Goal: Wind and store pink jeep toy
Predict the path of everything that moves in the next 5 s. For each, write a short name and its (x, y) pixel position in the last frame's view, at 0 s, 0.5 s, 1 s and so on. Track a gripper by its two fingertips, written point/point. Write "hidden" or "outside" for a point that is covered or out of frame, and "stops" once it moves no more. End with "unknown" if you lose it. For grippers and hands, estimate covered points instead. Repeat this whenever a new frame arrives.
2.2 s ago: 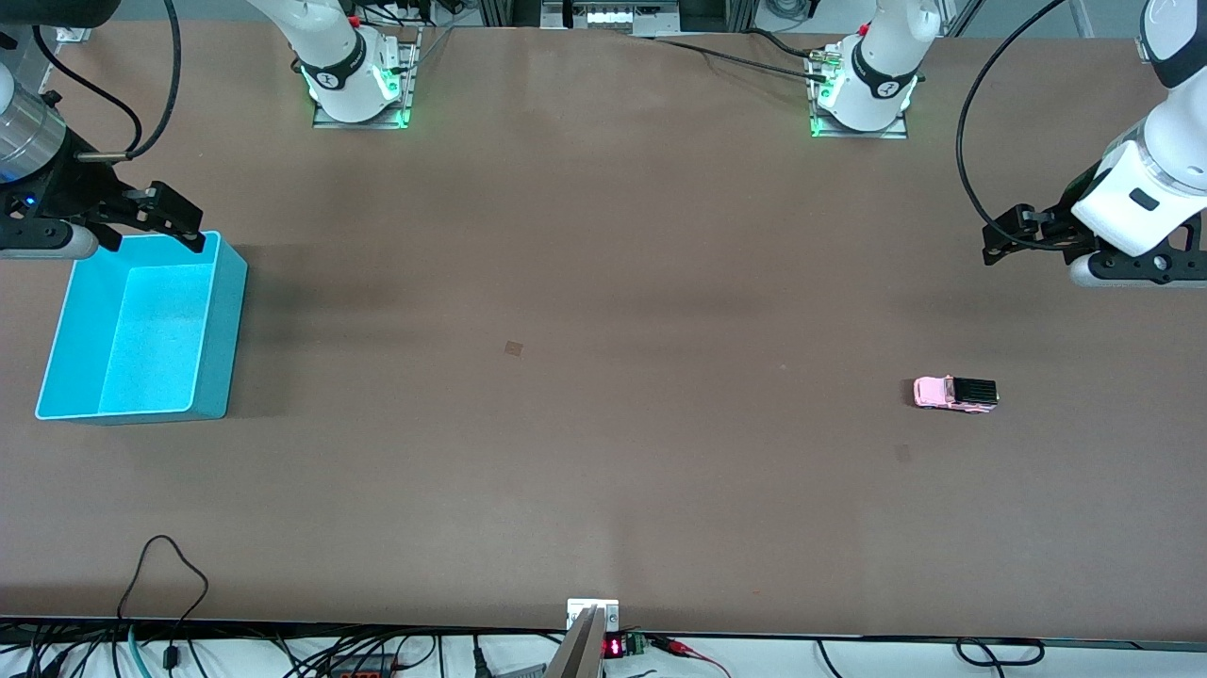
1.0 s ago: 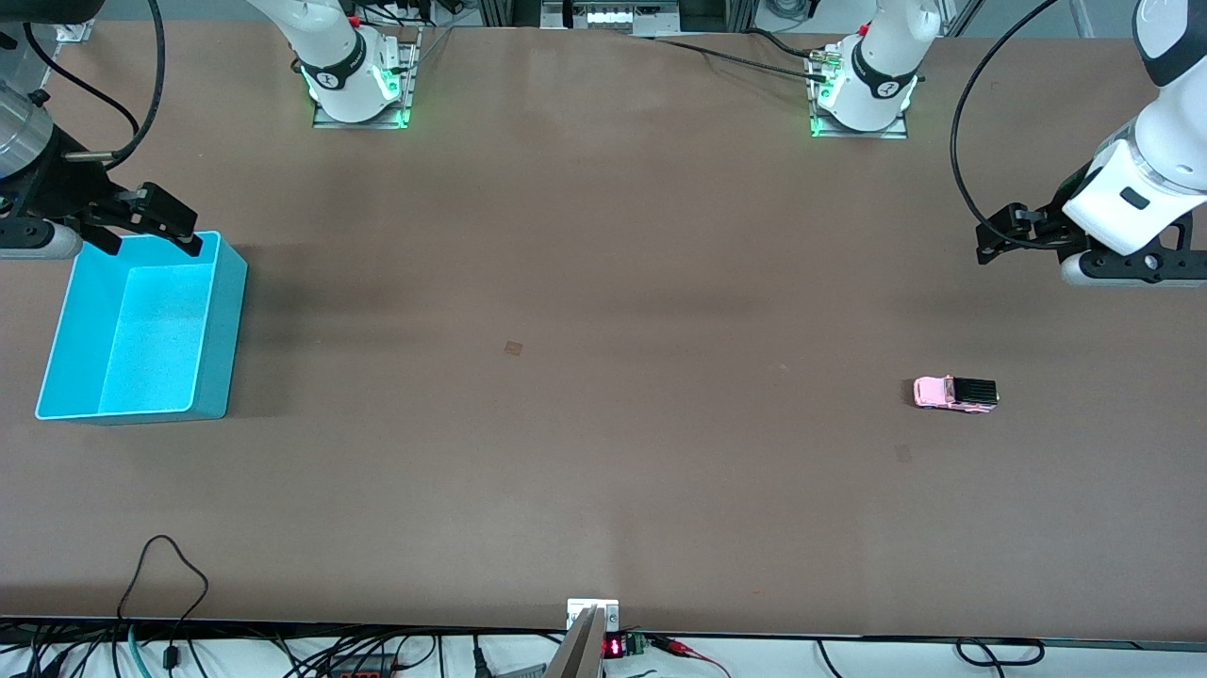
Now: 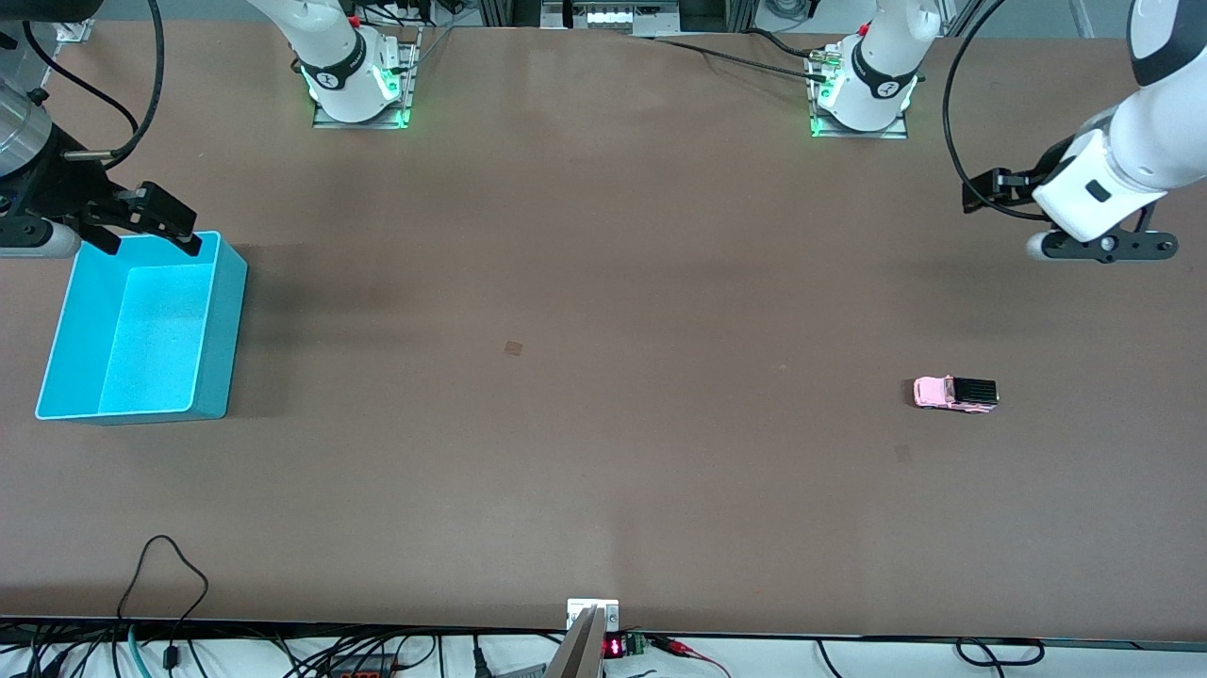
pink toy jeep: (954, 394) (954, 394) (954, 394) (954, 394) (954, 394) (954, 394) (953, 394) (955, 394) (991, 393) (1051, 391) (1077, 389)
robot's left gripper: (970, 206)/(1041, 207) (955, 186)/(1023, 206) (983, 224)/(1032, 273) (1003, 317)/(1021, 374) (994, 369)/(1001, 422) (974, 371)/(978, 422) (965, 377)/(967, 410) (962, 381)/(963, 406) (994, 380)/(997, 405) (1069, 378)/(1073, 403) (1096, 375)/(1100, 400)

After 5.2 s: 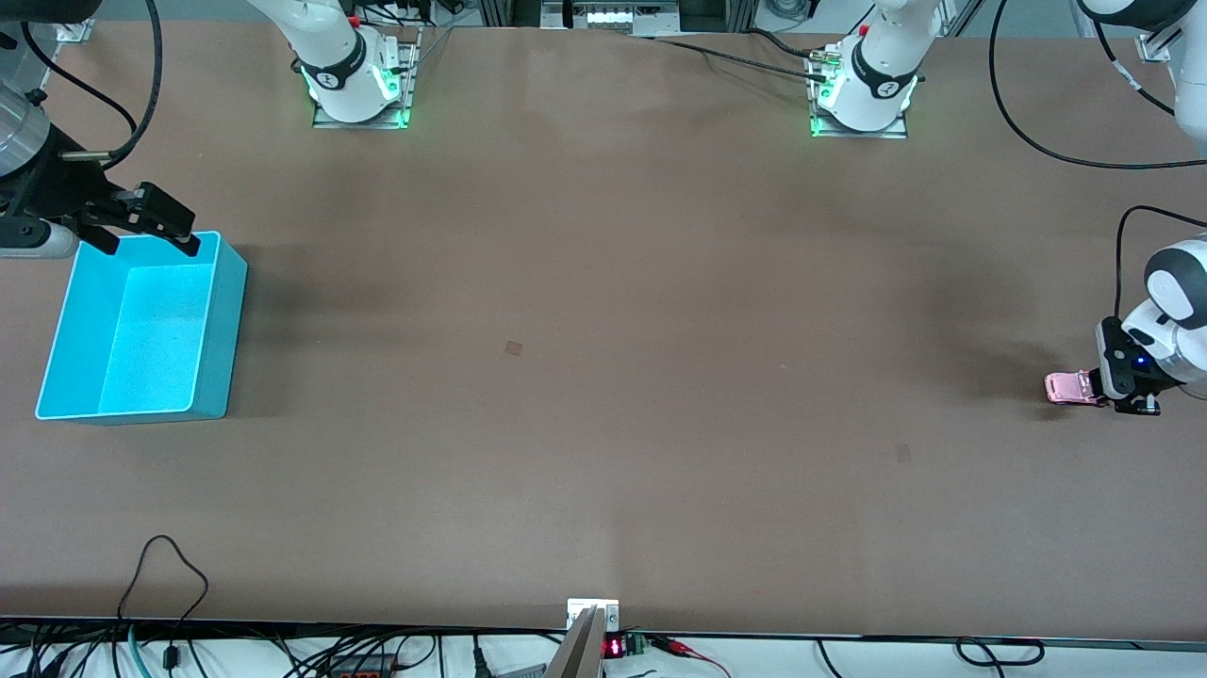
pink toy jeep: (1086, 388) (1086, 388) (1086, 388) (1086, 387) (1086, 386) (1086, 386) (1083, 379) (1079, 372) (1062, 369) (1010, 371) (922, 373)
robot's left gripper: (1096, 375)/(1100, 400) (1096, 375)/(1100, 400) (1096, 375)/(1101, 400) (1098, 376)/(1103, 401) (1099, 374)/(1103, 399) (1100, 374)/(1103, 399) (1089, 370)/(1092, 398) (1077, 349)/(1079, 396) (1084, 335)/(1087, 383) (1091, 346)/(1096, 396) (1108, 333)/(1124, 386)

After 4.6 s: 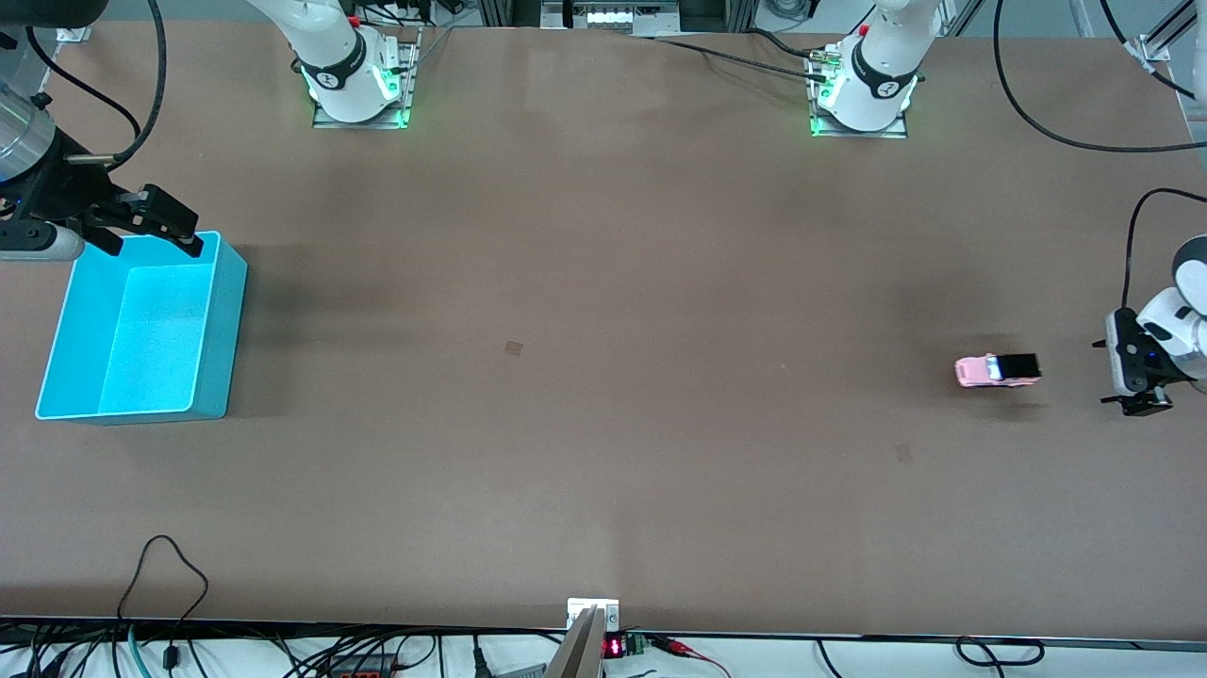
pink toy jeep: (998, 371) (902, 373) (782, 376) (649, 377) (522, 377) (427, 376) (359, 373) (292, 371) stops
robot's left gripper: (1097, 348)/(1105, 398) (1109, 330)/(1127, 384) (1104, 303)/(1131, 360) (1070, 274)/(1108, 326) (1033, 261)/(1087, 303) (1020, 266)/(1090, 281) (1042, 267)/(1112, 269) (1030, 260)/(1101, 264) (1020, 259)/(1093, 264) (996, 253)/(1071, 263) (997, 253)/(1072, 263)
robot's right gripper: (120, 248)/(193, 249) (120, 248)/(193, 249) (120, 248)/(193, 249) (120, 248)/(194, 249) (117, 247)/(189, 250) (129, 253)/(199, 253) (149, 273)/(216, 258) (187, 316)/(234, 273) (224, 372)/(239, 317) (256, 381)/(266, 330) (270, 384)/(280, 336)

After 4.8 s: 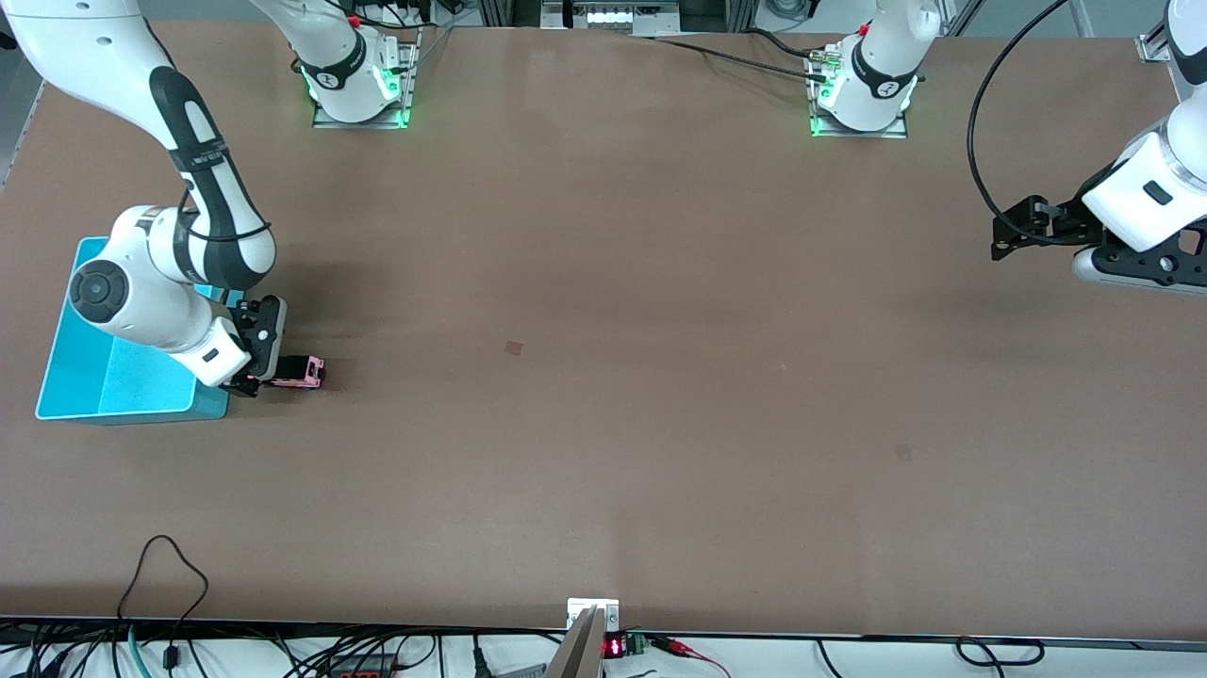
pink toy jeep: (287, 371) (287, 371) (285, 367) (249, 366) (213, 365) (177, 364) (134, 336) (144, 318) (166, 316) stops
robot's right gripper: (266, 382)/(276, 333) (274, 386)/(283, 340) (278, 379)/(283, 354) (263, 385)/(271, 360) (227, 384)/(246, 361) (157, 363)/(186, 346) (96, 334)/(127, 326) (132, 316)/(158, 312) (148, 314)/(173, 311) (124, 317)/(172, 310) (82, 333)/(142, 315)

